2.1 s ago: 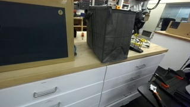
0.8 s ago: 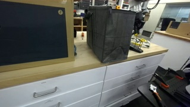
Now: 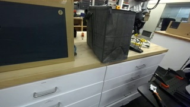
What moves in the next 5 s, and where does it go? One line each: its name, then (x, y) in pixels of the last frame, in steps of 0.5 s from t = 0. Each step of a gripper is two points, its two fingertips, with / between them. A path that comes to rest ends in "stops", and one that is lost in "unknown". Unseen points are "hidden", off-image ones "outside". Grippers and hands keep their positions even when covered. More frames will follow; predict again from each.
gripper: (137, 34)/(138, 34) (137, 34)/(138, 34) (137, 35)/(138, 34) (137, 35)/(138, 35) (136, 35)/(138, 35) (136, 36)/(137, 35) (134, 36)/(137, 36) (130, 35)/(138, 35) (131, 34)/(141, 32) (137, 28)/(141, 27) (140, 26)/(140, 26)

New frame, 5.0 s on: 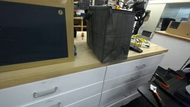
gripper: (140, 26)/(140, 26) (139, 26)/(139, 26) (138, 29)/(138, 29) (138, 32)/(138, 32) (137, 33)/(137, 33) (139, 34)/(139, 33) (139, 34)/(139, 34) (139, 34)/(139, 34) (139, 35)/(139, 35) (137, 35)/(137, 35) (136, 30)/(136, 30)

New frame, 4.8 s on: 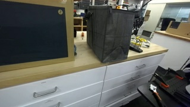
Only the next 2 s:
gripper: (136, 33)/(136, 33) (138, 25)/(138, 25) (142, 16)/(142, 16) (147, 6)/(147, 6) (143, 1)/(143, 1)

